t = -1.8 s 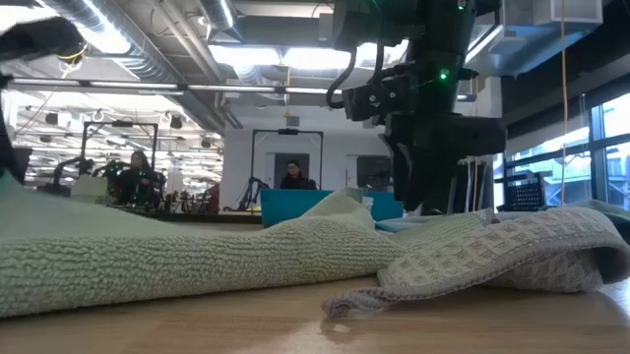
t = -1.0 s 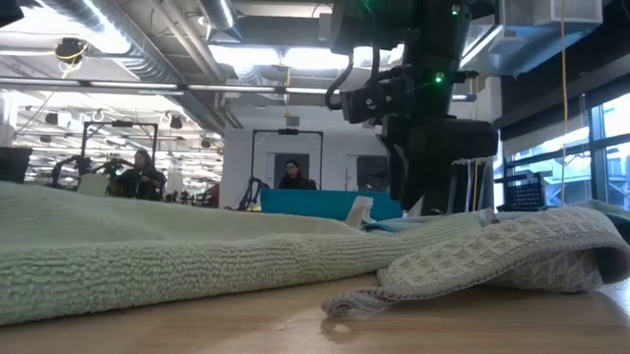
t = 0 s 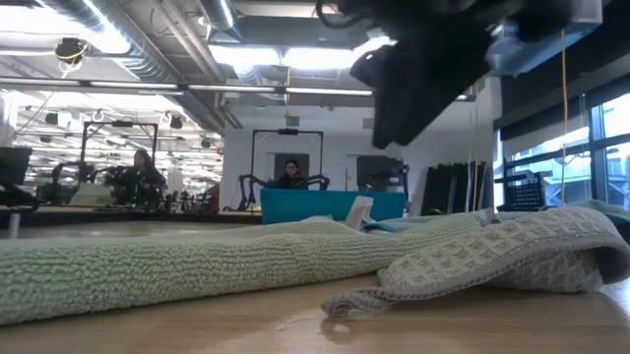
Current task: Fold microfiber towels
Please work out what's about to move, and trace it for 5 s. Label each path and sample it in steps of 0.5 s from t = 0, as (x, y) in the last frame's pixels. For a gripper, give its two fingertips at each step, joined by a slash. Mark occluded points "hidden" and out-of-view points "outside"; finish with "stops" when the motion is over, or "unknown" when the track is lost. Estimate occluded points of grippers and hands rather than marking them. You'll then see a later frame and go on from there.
robot's left gripper: outside outside (18, 32)/outside outside outside outside outside outside outside outside outside
robot's right gripper: (398, 146)/(378, 149) (413, 87)/(383, 97) (478, 6)/(424, 36) (497, 51)/(431, 67) (484, 81)/(419, 92) (483, 80)/(420, 94) (245, 43)/(216, 37) (241, 175)/(222, 135) (231, 170)/(224, 139) stops

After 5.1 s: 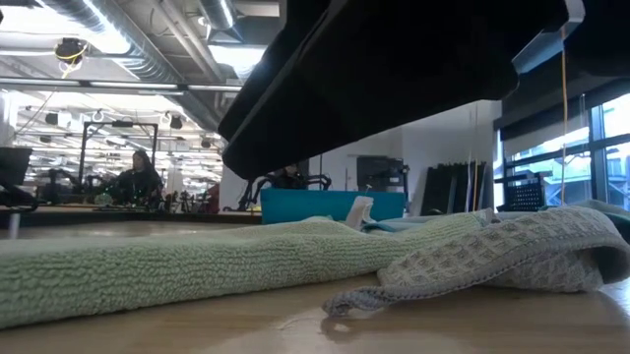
light green microfiber towel: (216, 264) (215, 265) (198, 253) (177, 236) (175, 228) (177, 234) (177, 229) (177, 223) (177, 222) (181, 219) (199, 205)
robot's left gripper: outside outside outside (17, 47)/(17, 47) (9, 35)/(9, 35) outside outside outside outside outside outside
robot's right gripper: (232, 171)/(226, 140) (151, 103)/(168, 94) outside outside/(27, 98) outside outside outside outside outside outside (41, 52)/(43, 53)

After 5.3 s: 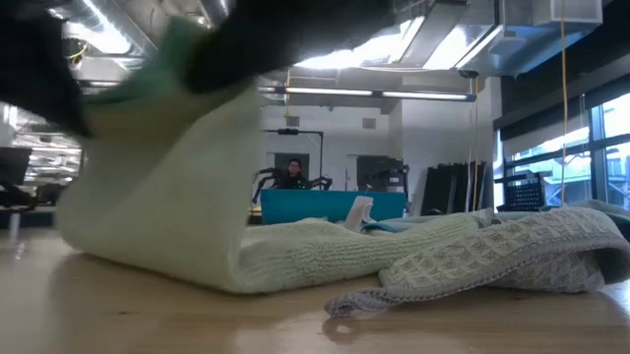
light green microfiber towel: (212, 195) (288, 213) (330, 221) (327, 231) (332, 230) (339, 227) (336, 232) (335, 236) (334, 237) (331, 238) (327, 237)
robot's left gripper: (94, 133)/(94, 133) (234, 135)/(234, 135) (270, 175)/(270, 175) (284, 207)/(283, 211) (297, 200)/(295, 207) (307, 198)/(305, 205) (299, 199)/(296, 207) (265, 144)/(261, 149) (222, 80)/(218, 84) (212, 78)/(207, 82) (212, 78)/(208, 82)
robot's right gripper: (184, 86)/(185, 87) (352, 140)/(352, 140) (406, 180)/(405, 177) (421, 204)/(420, 197) (432, 209)/(432, 208) (451, 184)/(454, 171) (433, 177)/(438, 167) (359, 172)/(382, 191) (332, 215)/(359, 228) (296, 203)/(322, 223) (304, 219)/(312, 224)

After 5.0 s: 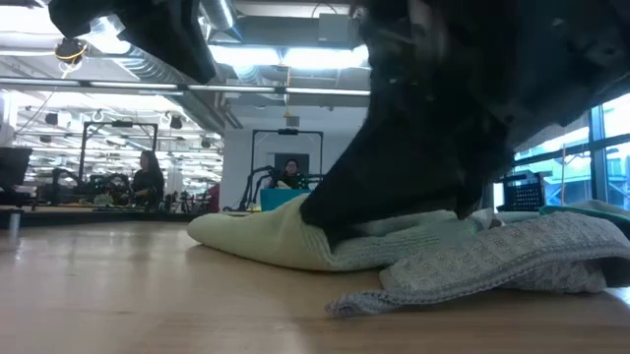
light green microfiber towel: (327, 237) (324, 236) (318, 238) (317, 238) (317, 239) (317, 239) (317, 239) (317, 239) (309, 233) (301, 227) (287, 216)
gray waffle-weave towel: (503, 259) (503, 259) (495, 258) (493, 258) (492, 258) (492, 256) (491, 254) (487, 263) stops
robot's left gripper: (212, 78)/(208, 82) (212, 78)/(208, 82) (212, 78)/(208, 82) (212, 78)/(208, 82) (205, 90)/(201, 94) (200, 103)/(195, 108) stops
robot's right gripper: (306, 219)/(312, 222) (271, 184)/(308, 220) (259, 225)/(291, 247) (243, 217)/(244, 217) (306, 178)/(308, 173) (331, 211)/(317, 166) (340, 233)/(328, 188) (294, 238)/(286, 193) (288, 239)/(283, 202) (272, 224)/(272, 222) (221, 173)/(220, 171)

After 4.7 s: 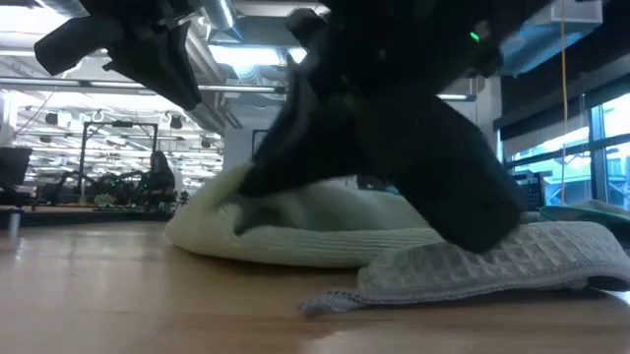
light green microfiber towel: (297, 224) (281, 211) (239, 195) (186, 190) (177, 241) (195, 255) (202, 259) (199, 255) (195, 259) (192, 267) (196, 274)
robot's left gripper: (198, 103)/(193, 108) (198, 103)/(193, 108) (198, 104)/(193, 108) (195, 104)/(191, 109) (195, 105)/(191, 109) (131, 86)/(117, 86) outside (13, 162)/outside (75, 247)/outside (57, 268)/outside (10, 289)/(5, 291)
robot's right gripper: (246, 193)/(246, 190) (222, 171)/(221, 169) (190, 97)/(189, 95) (125, 102)/(125, 100) (117, 157)/(118, 154) (68, 214)/(95, 166) (38, 201)/(88, 150) (169, 240)/(167, 171) (246, 237)/(233, 173) (264, 281)/(237, 202) outside/(272, 251)

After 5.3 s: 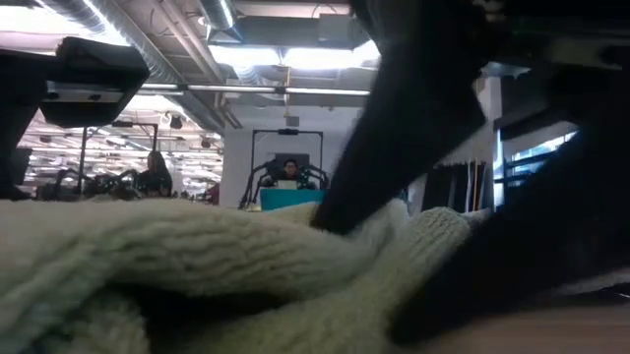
light green microfiber towel: (202, 275) (182, 270) (217, 136) (280, 80) (315, 96) (291, 119) (285, 134) (284, 141) (288, 143) (293, 144) (298, 144)
gray waffle-weave towel: (494, 267) (494, 268) (484, 238) (492, 265) stops
robot's left gripper: (9, 289)/(0, 292) outside (154, 51)/(154, 51) (252, 17)/(252, 17) (291, 59)/(291, 59) (293, 83)/(293, 83) (290, 90)/(290, 90) (282, 104)/(282, 104) (281, 107)/(281, 107) (281, 107)/(281, 107) (289, 103)/(289, 103)
robot's right gripper: (390, 339)/(319, 242) (318, 331)/(297, 285) (273, 115)/(272, 113) (314, 1)/outside (373, 42)/(376, 28) (386, 64)/(394, 47) (352, 109)/(354, 96) (298, 59)/(307, 61) (287, 102)/(311, 98) (303, 124)/(315, 122) (329, 126)/(329, 126)

